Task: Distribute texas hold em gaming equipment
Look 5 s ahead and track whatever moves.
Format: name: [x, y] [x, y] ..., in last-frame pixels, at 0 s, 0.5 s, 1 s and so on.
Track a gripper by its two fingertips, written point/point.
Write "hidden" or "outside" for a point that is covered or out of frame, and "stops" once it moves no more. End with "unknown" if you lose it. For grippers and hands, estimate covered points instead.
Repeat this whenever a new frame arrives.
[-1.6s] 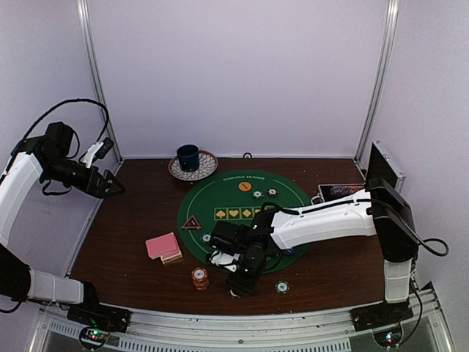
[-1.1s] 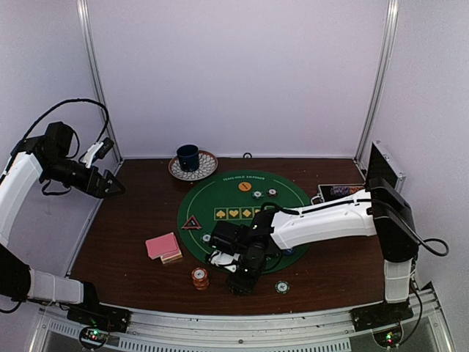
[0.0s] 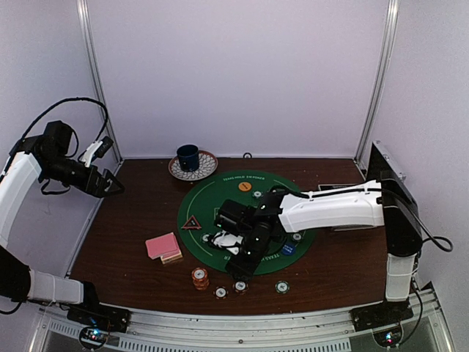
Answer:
black poker chip: [240, 285] [238, 289] [236, 293] [233, 299] [229, 307] stops
small black chip stack: [240, 287] hidden hidden hidden hidden hidden [233, 295] [234, 296] hidden hidden hidden
robot's right gripper: [234, 280]/[244, 263] [234, 292]/[242, 276] [235, 288]/[238, 281] [235, 291]/[243, 273] [235, 301]/[243, 280] [236, 295]/[242, 280] [234, 287]/[239, 275] [234, 302]/[238, 282] [231, 299]/[234, 281] [230, 293]/[232, 281] [227, 269]/[231, 258]

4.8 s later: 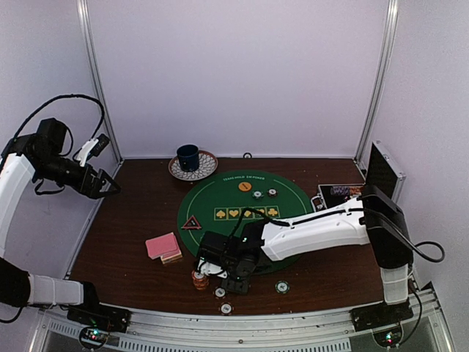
small black chip stack: hidden hidden [235, 276] [235, 276] [235, 276] hidden hidden hidden hidden hidden [277, 258]
robot's right gripper: [231, 285]/[234, 273] [217, 235]/[223, 226] [213, 238]/[214, 236] [221, 247]/[232, 233] [225, 280]/[239, 260] [229, 283]/[239, 268] [231, 280]/[237, 270] [240, 270]/[246, 261] [271, 260]/[279, 252] [266, 258]/[280, 245] [215, 258]/[230, 236]

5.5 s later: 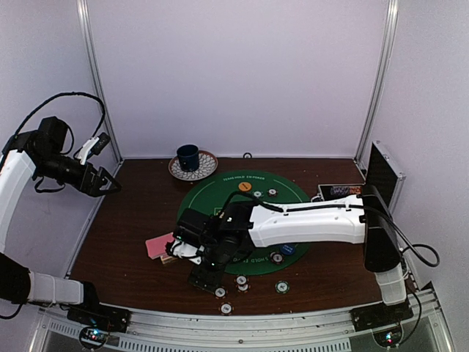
robot's right gripper: [198, 286]/[208, 262] [195, 286]/[204, 264] [196, 283]/[203, 266] [196, 283]/[202, 268] [195, 280]/[200, 268] [195, 279]/[200, 267] [205, 227]/[212, 217] [230, 200]/[238, 193] [236, 197]/[244, 191] stops

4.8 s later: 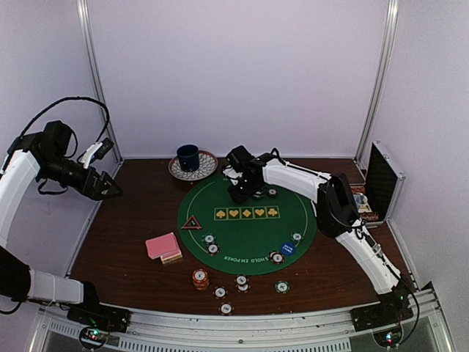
robot's right gripper: [236, 199]/[245, 193] [234, 199]/[248, 189] [216, 186]/[235, 171] [193, 258]/[209, 232] [193, 285]/[205, 257] [195, 286]/[203, 265] [197, 283]/[203, 267] [197, 280]/[201, 268] [201, 242]/[208, 232] [217, 229]/[225, 222] [212, 225]/[220, 218]

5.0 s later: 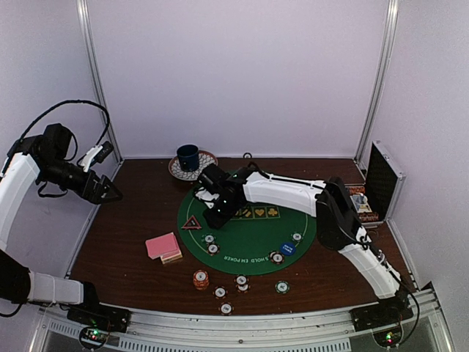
robot's right gripper: [212, 225]/[220, 218] [209, 227]/[220, 217] [200, 224]/[217, 208] [192, 275]/[206, 250] [197, 286]/[209, 264] [198, 283]/[205, 269] [199, 282]/[204, 271] [197, 270]/[203, 259] [248, 246]/[256, 238] [257, 247]/[266, 240] [257, 253]/[266, 246]

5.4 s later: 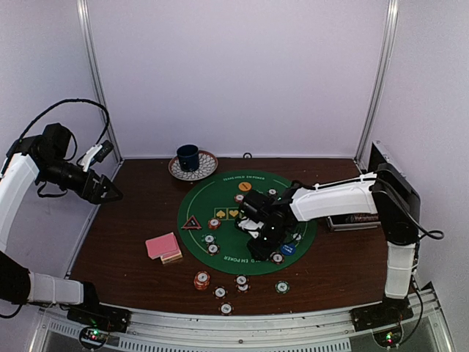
red-backed card deck: [162, 245] [162, 245] [162, 245] [162, 245] [162, 245] [162, 245] [162, 245] [162, 245] [163, 245] [163, 242] [165, 225]
robot's left gripper: [109, 189]/[122, 196] [113, 199]/[124, 207] [133, 217]/[142, 232] [149, 227]/[157, 246] [153, 233]/[159, 254] [151, 239]/[157, 260] [151, 240]/[157, 262] [151, 239]/[158, 261] [153, 243]/[157, 259] [153, 240]/[156, 256] [154, 224]/[157, 240]
robot's right gripper: [254, 259]/[262, 251] [250, 266]/[262, 254] [238, 250]/[258, 232] [243, 224]/[268, 212] [246, 222]/[271, 212] [246, 222]/[271, 213] [246, 222]/[271, 213] [247, 222]/[267, 215] [247, 223]/[266, 217] [243, 222]/[262, 218] [211, 217]/[230, 221]

